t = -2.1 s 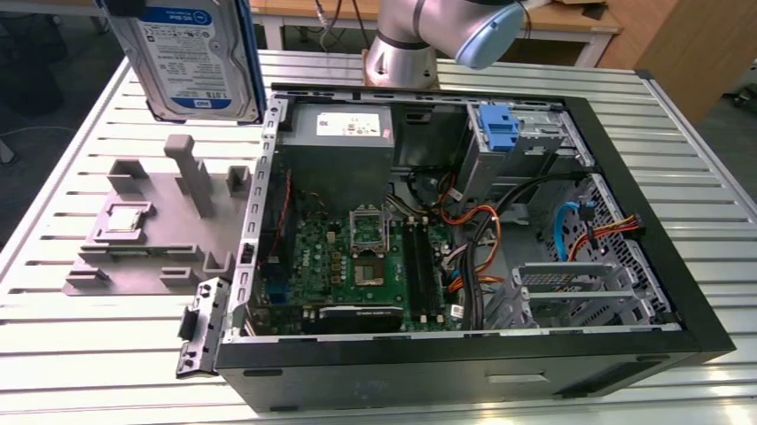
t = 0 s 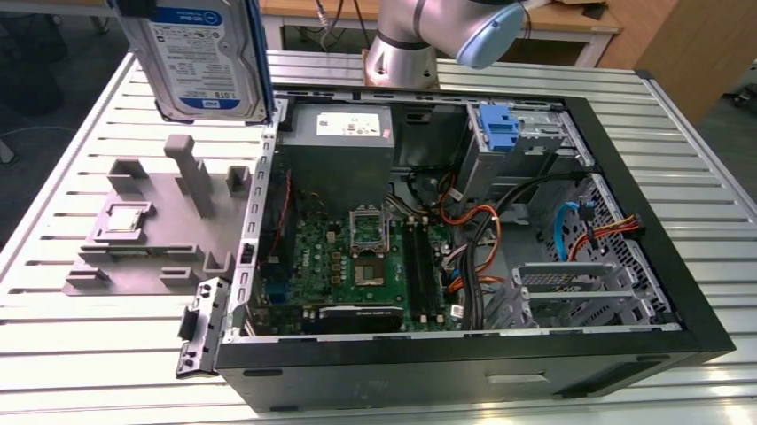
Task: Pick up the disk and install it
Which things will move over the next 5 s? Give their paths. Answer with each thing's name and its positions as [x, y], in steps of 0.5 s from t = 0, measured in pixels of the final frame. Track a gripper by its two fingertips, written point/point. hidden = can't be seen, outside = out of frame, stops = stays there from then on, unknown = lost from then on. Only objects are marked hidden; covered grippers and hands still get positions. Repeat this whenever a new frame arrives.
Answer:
hard disk in blue caddy: [199, 50] [201, 50] [204, 51] [207, 51] [210, 51] [214, 51] [218, 51] [221, 51] stops
gripper: outside/[140, 16] outside/[143, 16] outside/[146, 16] outside/[149, 16] outside/[152, 16] outside/[157, 16] outside/[161, 17] outside/[165, 17] stops

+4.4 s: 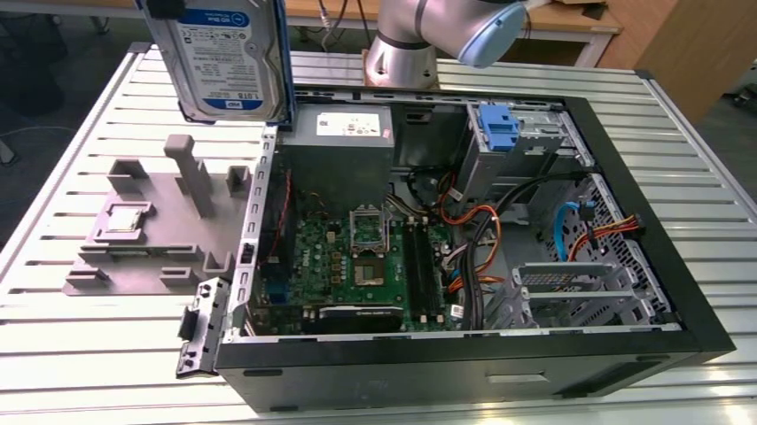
hard disk in blue caddy: [225, 52] [226, 52] [228, 52] [232, 52] [235, 52] [239, 52] [243, 52] [246, 52] [250, 52] [255, 53] [258, 54]
gripper: [178, 0]/[169, 17] [178, 0]/[169, 17] [184, 1]/[175, 17] [186, 1]/[177, 18] [189, 1]/[180, 18] [194, 1]/[185, 18] [196, 1]/[187, 18] [198, 1]/[190, 18] [205, 2]/[197, 19] [211, 3]/[203, 20] [212, 5]/[204, 22]

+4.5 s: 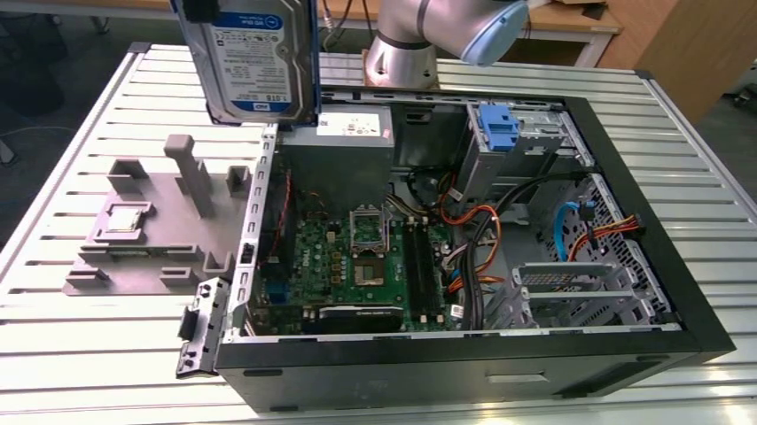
hard disk in blue caddy: [255, 53] [258, 54] [271, 56] [292, 58] [303, 60] [315, 61] [326, 63] [337, 65] [341, 66] stops
gripper: [211, 3]/[203, 20] [212, 5]/[204, 22] [222, 5]/[215, 22] [251, 7]/[246, 24] [254, 8]/[249, 25] [260, 13]/[254, 31] [287, 15]/[283, 33] [301, 16]/[299, 33] [302, 16]/[299, 33] [302, 18]/[299, 35] [301, 22]/[298, 40]

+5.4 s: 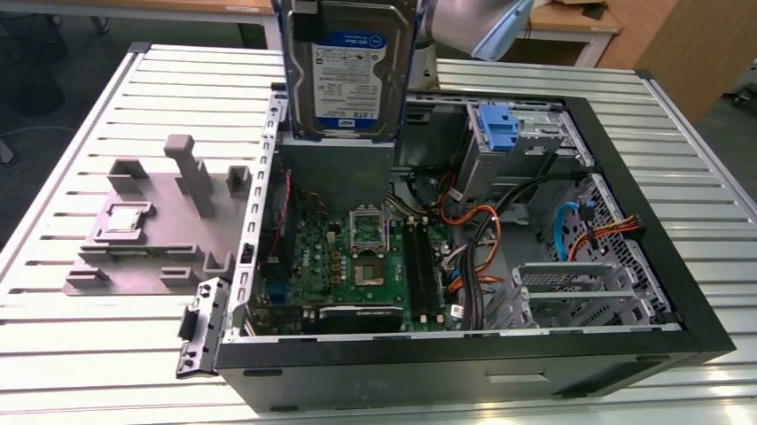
hard disk in blue caddy: [348, 70] [381, 72] [393, 76] [408, 80] [409, 80] [409, 80] [410, 80] [411, 83] [412, 88] [413, 91] [416, 94]
gripper: [313, 22]/[310, 40] [345, 24]/[344, 42] [352, 32]/[352, 51] [373, 34]/[374, 53] [375, 34]/[375, 53] [375, 35]/[376, 53] [375, 35]/[376, 53] [376, 36]/[377, 55] [376, 41]/[377, 61] [376, 45]/[378, 64] [377, 48]/[378, 69]

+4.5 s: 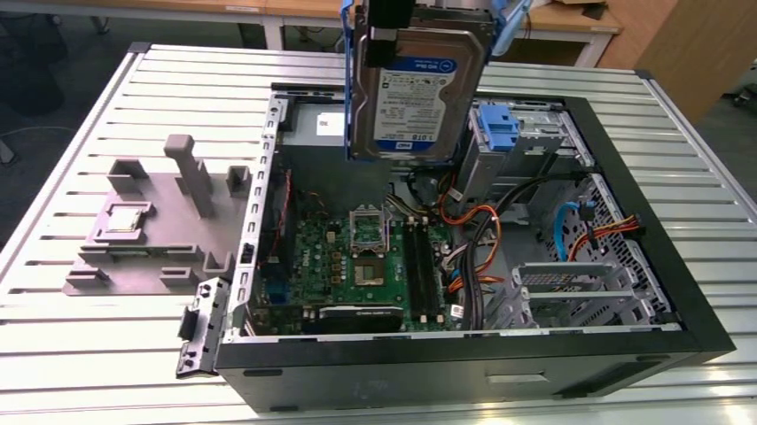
hard disk in blue caddy: [413, 91] [416, 94] [423, 96] [436, 97] [445, 100] [450, 104] [454, 110] [459, 122] [470, 128] [487, 130] [491, 143]
gripper: [376, 45]/[378, 64] [377, 48]/[378, 69] [387, 50]/[388, 71] [400, 51]/[402, 72] [410, 52]/[413, 73] [414, 57]/[417, 77] [416, 63]/[419, 84] [420, 77]/[424, 100] [428, 81]/[432, 105] [450, 84]/[455, 107] [452, 96]/[458, 121]

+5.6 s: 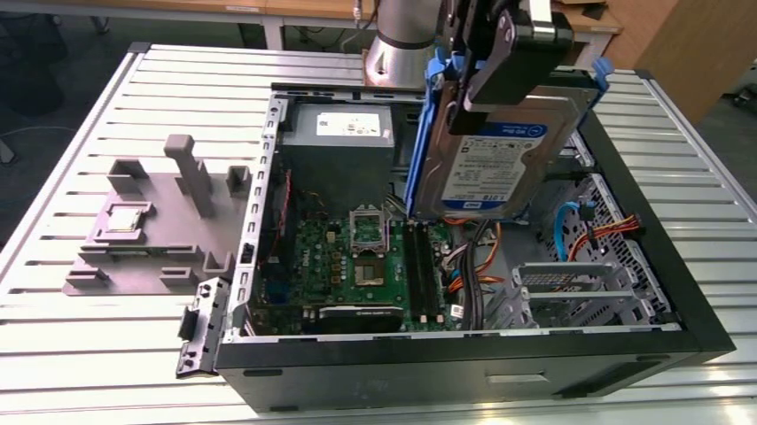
hard disk in blue caddy: [494, 151] [502, 153] [510, 155] [511, 156] [512, 157] [513, 159] [514, 162] [515, 164] [521, 165] [535, 166] [545, 166]
gripper: [454, 102]/[460, 127] [462, 106]/[468, 132] [471, 107]/[478, 133] [471, 107]/[478, 133] [473, 114]/[480, 140] [474, 115]/[481, 141] [474, 117]/[481, 144] [474, 118]/[482, 145] [475, 119]/[482, 146] [477, 119]/[485, 146] [509, 121]/[519, 147]

